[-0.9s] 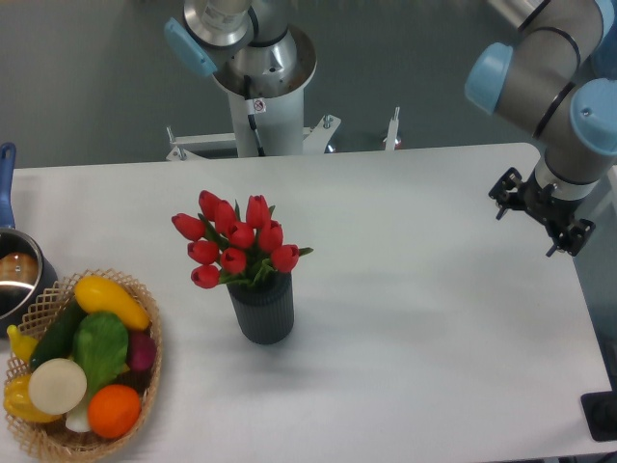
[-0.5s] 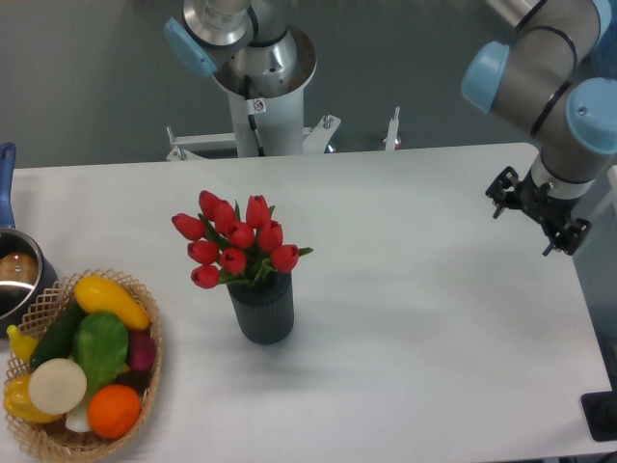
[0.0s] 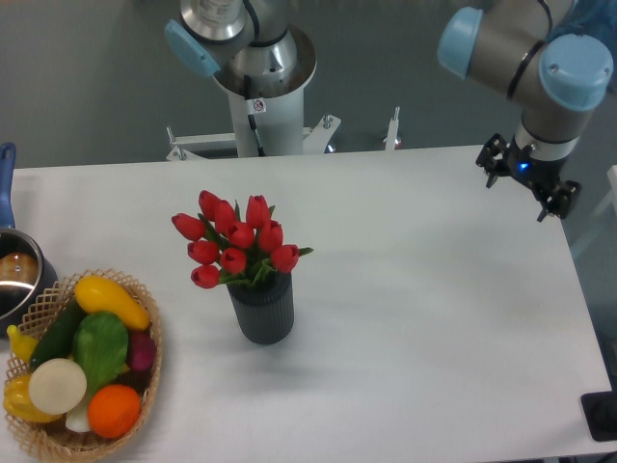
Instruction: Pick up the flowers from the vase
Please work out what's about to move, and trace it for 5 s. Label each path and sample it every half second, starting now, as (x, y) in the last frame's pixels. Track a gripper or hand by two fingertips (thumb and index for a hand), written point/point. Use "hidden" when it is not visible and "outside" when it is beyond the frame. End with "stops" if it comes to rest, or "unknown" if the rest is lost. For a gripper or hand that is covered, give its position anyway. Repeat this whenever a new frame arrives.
red tulip bouquet: (241, 247) (241, 247) (241, 247) (241, 247) (241, 247) (241, 247) (240, 248) (233, 250) (233, 243) (234, 224) (237, 202)
gripper: (535, 214)/(489, 182) (517, 202)/(470, 174) (435, 223)/(389, 193) (379, 245)/(334, 211) (333, 271)/(290, 231) (295, 275)/(254, 231) (277, 279)/(240, 235) (254, 269)/(247, 261) (255, 261)/(254, 259) (256, 240)/(255, 239) (258, 216)/(257, 215)

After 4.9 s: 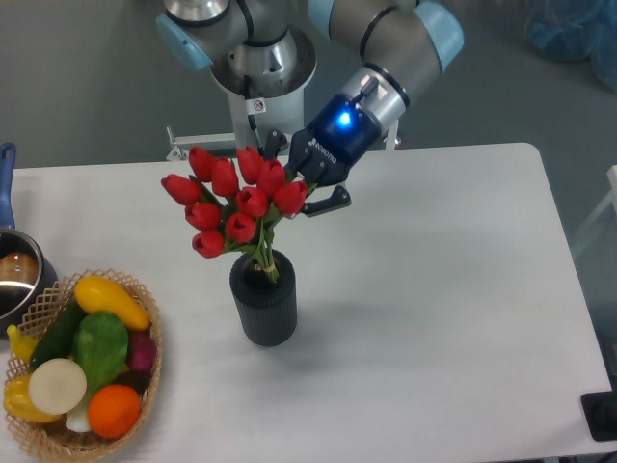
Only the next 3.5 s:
red tulip bouquet: (237, 206) (235, 188) (240, 171) (278, 166) (345, 186) (404, 218) (425, 250) (425, 272)
dark ribbed vase: (263, 297) (263, 297) (263, 297) (263, 297) (263, 297) (267, 290) (229, 335) (221, 344)
human hand: outside outside outside outside (254, 431)/(207, 397) (299, 319)/(229, 292) (262, 360)/(193, 337) outside
gripper: (260, 225)/(259, 224) (252, 202)/(250, 201) (253, 190)/(251, 188) (293, 180)/(291, 178) (370, 200)/(368, 199) (429, 215)/(425, 214) (452, 235)/(447, 233) (454, 254)/(446, 251)

